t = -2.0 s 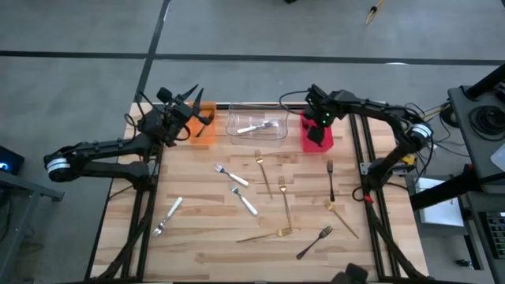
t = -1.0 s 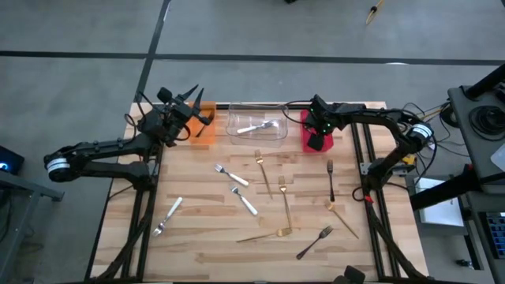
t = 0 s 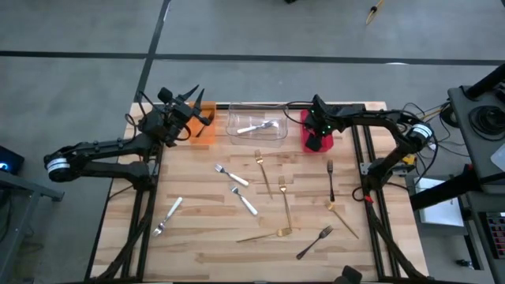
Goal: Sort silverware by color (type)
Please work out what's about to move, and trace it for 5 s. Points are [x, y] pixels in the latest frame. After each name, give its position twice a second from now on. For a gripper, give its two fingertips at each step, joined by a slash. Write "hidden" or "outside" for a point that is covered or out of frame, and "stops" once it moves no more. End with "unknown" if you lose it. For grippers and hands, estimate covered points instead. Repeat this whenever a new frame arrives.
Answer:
dark metal fork: [312, 134] [312, 134] [311, 135] [311, 135] [311, 135] [311, 135] [311, 135] [310, 134] [308, 130] [303, 124] [290, 118]
robot's right gripper: [309, 139]/[313, 131] [310, 137]/[312, 134] [310, 136]/[310, 136] [311, 126]/[311, 126] [310, 131]/[310, 131] [309, 132]/[310, 132] [306, 138]/[310, 129] [308, 143]/[310, 137] [309, 136]/[309, 136] [309, 126]/[309, 125] [298, 110]/[298, 110]

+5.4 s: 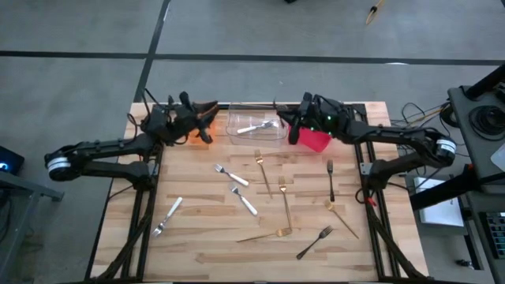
dark metal fork: [279, 114] [273, 123] [274, 125] [275, 123] [276, 122] [276, 120] [277, 118] [264, 114] [219, 105] [212, 112] [205, 118]
robot's left gripper: [219, 103]/[221, 106] [232, 112]/[234, 116] [251, 109]/[254, 118] [269, 108]/[272, 119] [278, 105]/[281, 114] [277, 105]/[277, 105] [277, 105]/[277, 105] [266, 102]/[266, 102] [227, 98]/[227, 98] [208, 100]/[208, 100] [210, 109]/[210, 109]
robot's right gripper: [277, 112]/[277, 112] [272, 120]/[273, 120] [273, 122]/[273, 122] [276, 118]/[277, 118] [276, 118]/[277, 118] [276, 118]/[277, 118] [274, 123]/[278, 117] stops

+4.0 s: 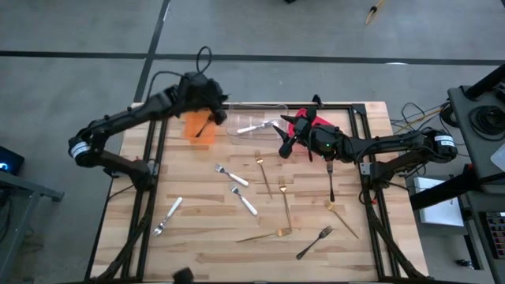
dark metal fork: [219, 105] [212, 112] [205, 118] [200, 124] [201, 125] [201, 125] hidden hidden hidden hidden hidden
robot's left gripper: [227, 98]/[227, 98] [208, 100]/[208, 100] [210, 109]/[210, 109] [210, 112]/[210, 112] [209, 111]/[210, 112] [210, 107]/[211, 109] [231, 116]/[231, 118] [230, 122]/[231, 124] [234, 122]/[235, 124] stops
robot's right gripper: [274, 125]/[280, 116] [274, 126]/[280, 117] [275, 124]/[281, 116] [275, 124]/[281, 116] [275, 125]/[281, 117] [274, 134]/[280, 127] [276, 150]/[281, 145] [290, 174]/[296, 170] [335, 205]/[343, 199] [339, 217]/[346, 211] [334, 215]/[341, 209]

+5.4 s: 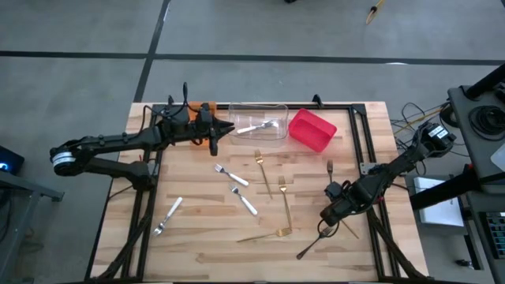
robot's right gripper: [333, 214]/[339, 209] [331, 212]/[336, 209] [336, 218]/[340, 214] [339, 214]/[341, 213] [338, 215]/[338, 214] [329, 210]/[329, 209] [316, 200]/[316, 199] [324, 213]/[325, 212] [348, 221]/[349, 220] [343, 219]/[347, 216] [332, 215]/[340, 208]

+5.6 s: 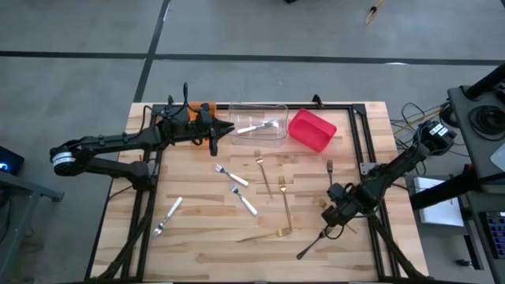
robot's right gripper: [331, 215]/[338, 208] [330, 213]/[337, 207] [331, 212]/[335, 207] [322, 204]/[325, 201] [325, 210]/[327, 208] [334, 217]/[336, 214] [339, 221]/[341, 218] [336, 222]/[343, 215] [335, 222]/[341, 215] [332, 217]/[334, 214] [331, 214]/[332, 214]

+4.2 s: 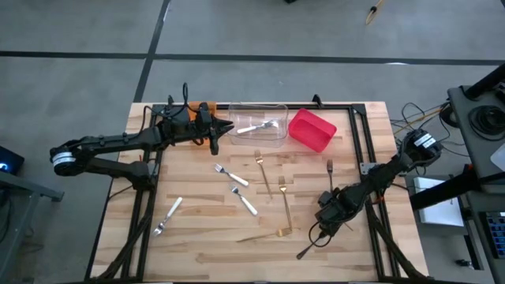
gold fork: [336, 214] [333, 213] [330, 212] [324, 208] [316, 202] [313, 195] [306, 180] [302, 153] [312, 136] [321, 126] [320, 127]
robot's right gripper: [334, 220]/[338, 215] [332, 215]/[332, 214] [330, 214]/[330, 214] [322, 209]/[322, 209] [318, 205]/[318, 205] [318, 197]/[319, 197] [310, 185]/[310, 185] [305, 158]/[305, 158] [314, 135]/[314, 134] [322, 126]/[322, 126] [320, 126]/[320, 125]

